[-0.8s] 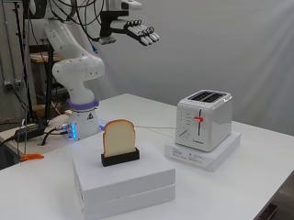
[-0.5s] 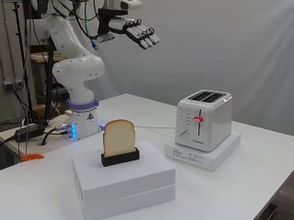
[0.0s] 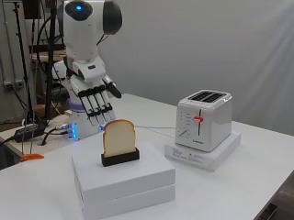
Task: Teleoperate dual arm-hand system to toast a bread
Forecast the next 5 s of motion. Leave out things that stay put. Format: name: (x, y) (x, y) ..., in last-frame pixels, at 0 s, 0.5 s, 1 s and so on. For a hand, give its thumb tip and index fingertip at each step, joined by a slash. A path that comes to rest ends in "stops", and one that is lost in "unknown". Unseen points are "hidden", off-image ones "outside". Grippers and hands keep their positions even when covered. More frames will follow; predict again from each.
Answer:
slice of bread: (119, 140) (119, 140) (128, 122) (145, 105) (194, 86) (212, 94) (214, 98) (214, 99) (214, 100) (214, 105) (214, 109)
black bread holder: (120, 157) (120, 157) (122, 154) (124, 152) stops
red toaster lever: (198, 119) (198, 119) (198, 119) (198, 119) (198, 119) (198, 119) (198, 119) (198, 119) (198, 121) (198, 128) (198, 134)
five-fingered robot hand: (120, 97)/(113, 120) (122, 109)/(123, 129) (128, 103)/(131, 115) (142, 95)/(148, 101) (192, 80)/(206, 88) (220, 88)/(230, 79) (199, 84)/(211, 77) (195, 97)/(204, 100) (198, 114)/(202, 128) (199, 126)/(201, 147) (199, 133)/(200, 159)

